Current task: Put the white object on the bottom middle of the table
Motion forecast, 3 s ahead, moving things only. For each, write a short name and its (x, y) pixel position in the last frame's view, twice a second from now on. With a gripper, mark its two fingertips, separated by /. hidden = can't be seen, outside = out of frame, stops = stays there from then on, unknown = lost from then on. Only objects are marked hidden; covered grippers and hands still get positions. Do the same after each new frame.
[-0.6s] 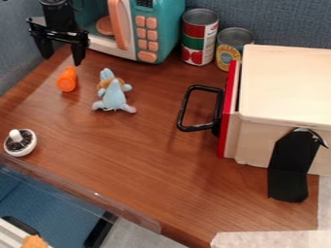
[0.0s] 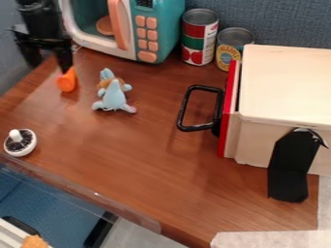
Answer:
white toy mushroom: (20, 142) (20, 142) (20, 142) (18, 141) (30, 141) (64, 146) (107, 170)
robot gripper: (34, 66)/(65, 73) (15, 101)/(44, 111) (3, 127)/(29, 140) (5, 139)/(22, 150) (26, 141)/(30, 147) (60, 146)/(64, 151) (104, 169)/(107, 174)

